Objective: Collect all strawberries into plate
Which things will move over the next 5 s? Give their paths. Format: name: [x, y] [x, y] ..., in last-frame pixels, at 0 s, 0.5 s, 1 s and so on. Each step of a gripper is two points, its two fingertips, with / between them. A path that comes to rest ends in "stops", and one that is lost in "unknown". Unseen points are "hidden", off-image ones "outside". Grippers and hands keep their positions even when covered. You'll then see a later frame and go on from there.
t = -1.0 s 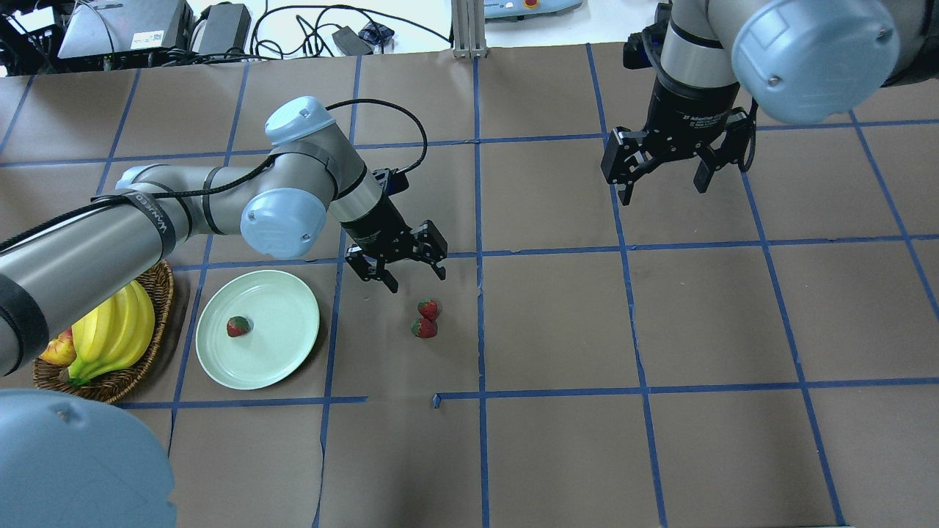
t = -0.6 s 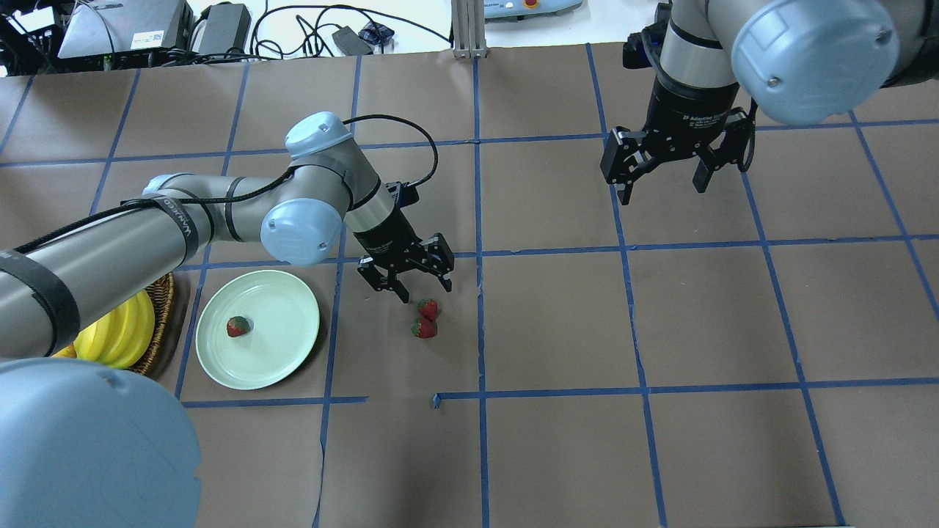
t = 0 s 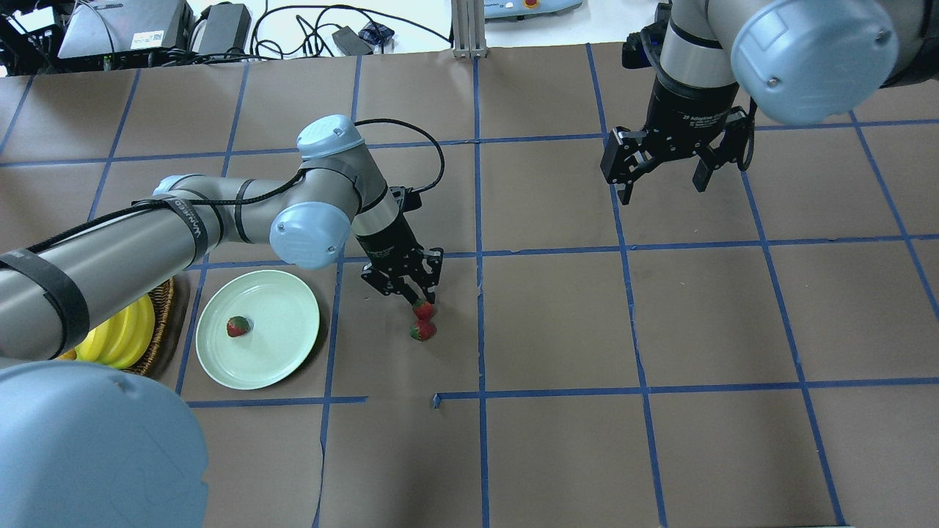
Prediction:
red strawberry: [424, 309] [416, 298] [369, 275] [284, 286] [270, 283] [280, 306] [300, 312] stops
robot's left gripper: [416, 302]/[432, 299] [409, 292]/[424, 289] [365, 266]/[379, 265] [267, 282]/[281, 284] [240, 291]/[270, 294] [240, 276]/[294, 281] [307, 283]/[362, 281] [364, 297]/[417, 296] [389, 321]/[441, 323] [400, 339]/[443, 343] [411, 332]/[438, 335]
robot's right gripper: [625, 199]/[695, 188] [625, 199]/[695, 188] [626, 199]/[696, 187] [627, 198]/[696, 187] [626, 200]/[695, 188] [625, 201]/[694, 190] [625, 201]/[694, 190] [626, 203]/[695, 192] [636, 204]/[704, 193] [641, 208]/[709, 198] [642, 210]/[709, 199]

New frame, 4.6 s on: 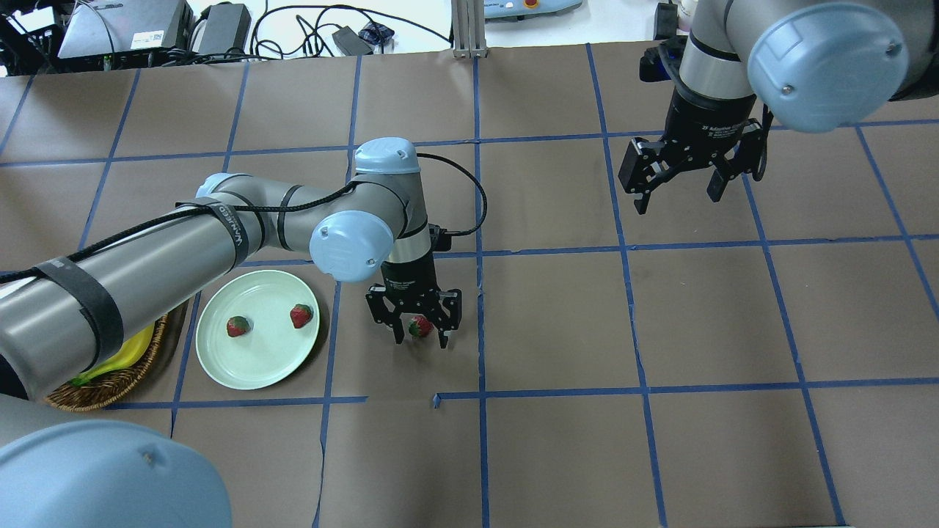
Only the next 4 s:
red strawberry: [421, 326] hidden hidden hidden hidden [258, 283] [231, 307] stops
robot's left gripper: [401, 340]/[443, 343] [415, 331]/[435, 333] [406, 317]/[423, 320] [338, 299]/[354, 304] [268, 297]/[283, 304] [243, 282]/[276, 298] [229, 238]/[278, 262] [233, 213]/[295, 222] [227, 201]/[294, 201]
robot's right gripper: [642, 209]/[709, 198] [642, 209]/[709, 199] [642, 209]/[710, 198] [642, 209]/[709, 198] [643, 210]/[711, 200] [648, 212]/[717, 202] [660, 213]/[731, 201] [658, 194]/[730, 182] [652, 178]/[725, 168]

